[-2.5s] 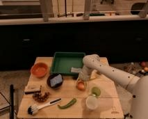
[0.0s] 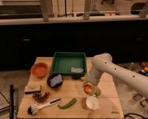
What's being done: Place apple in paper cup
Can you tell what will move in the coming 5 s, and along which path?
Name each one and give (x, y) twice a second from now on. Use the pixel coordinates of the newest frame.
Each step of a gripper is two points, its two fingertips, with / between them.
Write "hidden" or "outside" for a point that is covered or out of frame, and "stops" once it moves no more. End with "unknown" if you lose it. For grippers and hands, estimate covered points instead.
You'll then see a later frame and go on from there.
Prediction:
red apple: (88, 89) (89, 91) (89, 92) (90, 92) (91, 92) (92, 92) (94, 96) (94, 98) (93, 99) (93, 101) (92, 102)
robot's right gripper: (88, 90)/(87, 89) (88, 92)/(87, 91) (89, 93)/(88, 92) (89, 93)/(88, 92) (90, 92)/(89, 91) (92, 93)/(91, 92) (94, 96)/(92, 96) (94, 100)/(93, 99) (100, 104)/(87, 99) (103, 105)/(84, 98) (104, 105)/(84, 98)

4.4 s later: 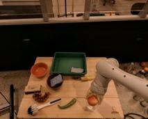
red apple: (93, 101) (93, 102) (92, 103) stops

